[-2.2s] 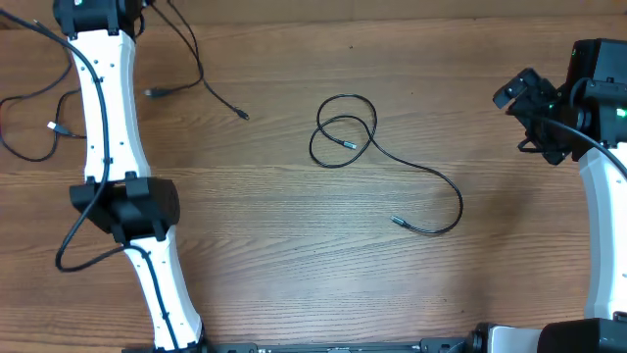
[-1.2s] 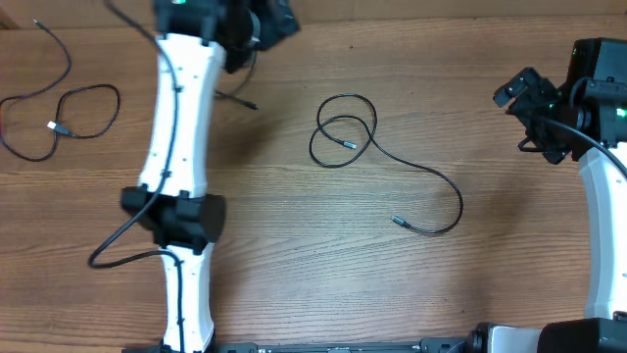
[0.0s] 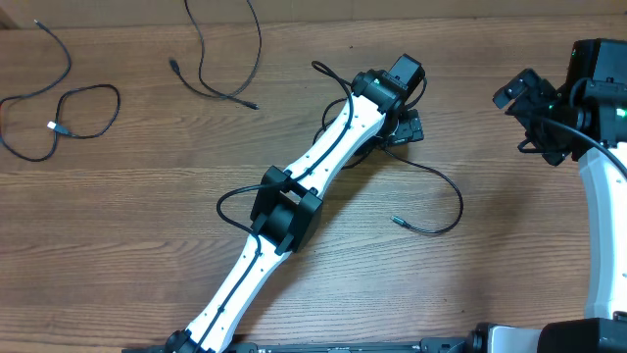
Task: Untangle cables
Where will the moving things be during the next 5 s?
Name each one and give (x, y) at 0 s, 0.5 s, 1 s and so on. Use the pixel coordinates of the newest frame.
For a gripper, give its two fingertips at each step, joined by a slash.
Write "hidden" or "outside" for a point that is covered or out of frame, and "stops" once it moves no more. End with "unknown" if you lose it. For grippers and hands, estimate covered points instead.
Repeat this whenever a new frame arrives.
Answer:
black cable with silver plugs: (380, 159) (358, 159) (335, 160) (259, 178) (148, 208) (141, 237) (203, 263) (181, 245) (152, 225) stops
robot's left gripper: (369, 149)/(411, 138) (371, 145)/(394, 139) (353, 153)/(353, 152) (280, 88)/(280, 88) (120, 84)/(120, 83) (89, 222)/(90, 222) (188, 255)/(188, 255) (121, 202)/(121, 202) (116, 224)/(121, 189) (95, 157)/(123, 112) (114, 171)/(168, 146)

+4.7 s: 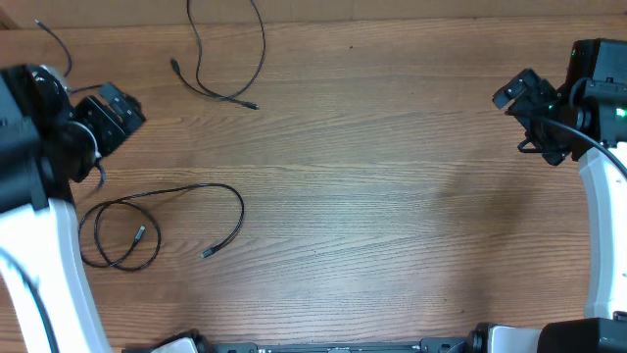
robot's left gripper: (98, 143)/(138, 104) (125, 213)/(179, 187) (126, 232)/(180, 204) (122, 273)/(182, 251) (140, 267)/(195, 252) (169, 230)/(218, 226) (169, 207)/(222, 211) stops
robot's right gripper: (500, 97)/(537, 135) (500, 97)/(537, 135) (500, 97)/(537, 135) (500, 97)/(537, 135) (500, 97)/(537, 135) (500, 97)/(537, 135) (500, 97)/(537, 135) (500, 97)/(537, 135) (500, 97)/(537, 135) (501, 102)/(537, 141) (491, 127)/(531, 157)

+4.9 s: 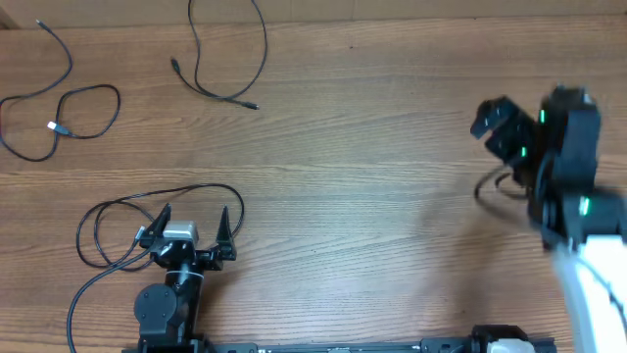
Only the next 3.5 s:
robot's right gripper: (486, 108)/(528, 141) (486, 174)/(533, 184) (475, 187)/(522, 194) (439, 202)/(489, 192) (433, 205)/(484, 191) (436, 204)/(488, 191) (444, 201)/(497, 191) (444, 201)/(497, 191)

